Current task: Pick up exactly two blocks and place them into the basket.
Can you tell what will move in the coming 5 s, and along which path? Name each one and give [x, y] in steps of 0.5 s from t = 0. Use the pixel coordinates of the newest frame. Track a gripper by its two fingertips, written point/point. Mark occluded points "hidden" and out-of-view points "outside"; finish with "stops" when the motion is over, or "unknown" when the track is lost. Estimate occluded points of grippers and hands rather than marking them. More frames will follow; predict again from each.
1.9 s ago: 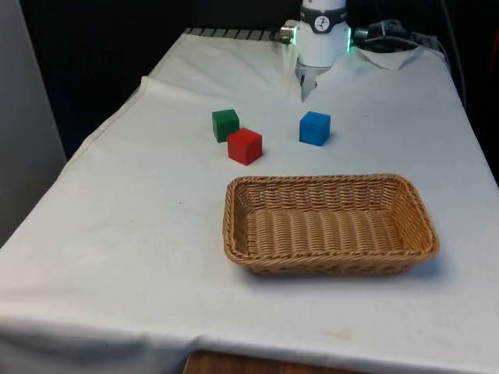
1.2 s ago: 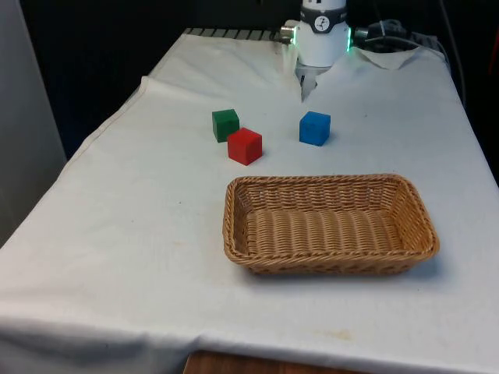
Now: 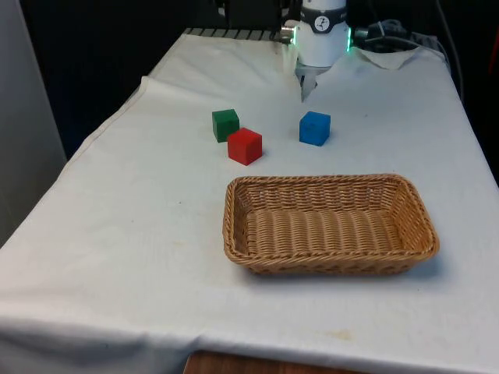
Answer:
black two-finger gripper: [227, 30]/[278, 32] [216, 47]/[264, 49] [207, 67]/[252, 70] [205, 86]/[249, 91] [212, 101]/[257, 108] [210, 104]/[254, 111] [196, 112]/[241, 121] [198, 116]/[242, 124] [199, 119]/[242, 127] [208, 125]/[234, 130] [207, 122]/[234, 127]

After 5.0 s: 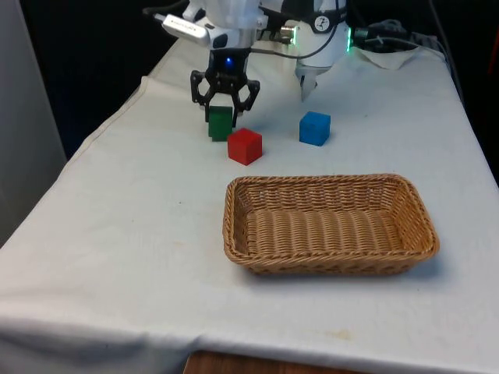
green block: [220, 122] [228, 112] [235, 101] [248, 91] [265, 81] [278, 74] [288, 76] [305, 81] [327, 110] [348, 138] [360, 172]
black two-finger gripper: [207, 122]/[234, 127] [214, 112]/[242, 116] [221, 102]/[251, 106] [233, 92]/[264, 95] [249, 83]/[282, 85] [260, 76]/[295, 79] [271, 77]/[305, 81] [287, 83]/[322, 87] [308, 111]/[345, 115] [330, 140]/[368, 144] [340, 170]/[382, 174]

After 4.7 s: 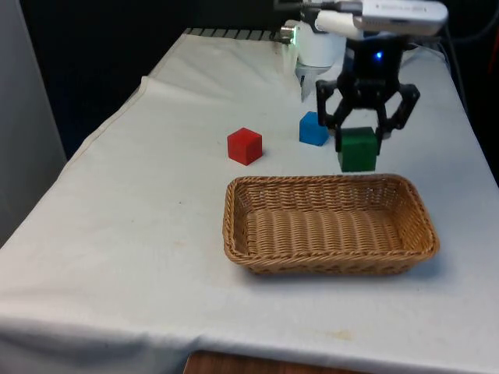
green block: [357, 150] [363, 186] [368, 223] stops
black two-finger gripper: [338, 152]/[377, 155] [341, 183]/[385, 186] [344, 213]/[393, 217] [341, 198]/[398, 202] [338, 181]/[401, 185] [334, 153]/[397, 157] [330, 125]/[392, 129] [323, 105]/[384, 109] [315, 92]/[374, 94] [309, 82]/[365, 84] [307, 79]/[361, 81]

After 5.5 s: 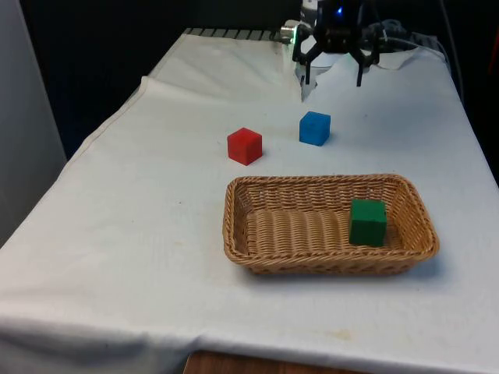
black two-finger gripper: [307, 84]/[359, 87] [302, 90]/[351, 93] [278, 97]/[324, 101] [281, 107]/[324, 111] [287, 109]/[332, 111] [296, 115]/[340, 118] [303, 122]/[347, 126] [304, 126]/[348, 130] [306, 128]/[344, 132] [307, 129]/[338, 133] [305, 129]/[332, 131]

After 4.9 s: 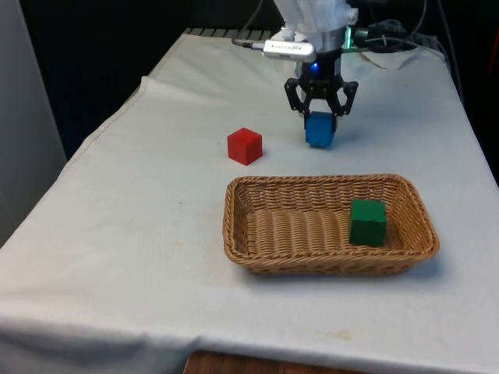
blue block: [320, 129] [312, 125] [300, 127] [287, 128] [278, 125] [270, 128] [268, 157] [275, 188] [285, 208] [285, 215] [285, 217]
black two-finger gripper: [306, 129]/[334, 132] [298, 127]/[326, 130] [285, 128]/[315, 132] [272, 129]/[303, 133] [262, 126]/[295, 129] [253, 129]/[288, 132] [250, 158]/[287, 162] [257, 189]/[294, 194] [263, 205]/[306, 211] [257, 200]/[315, 209] [256, 169]/[318, 176]

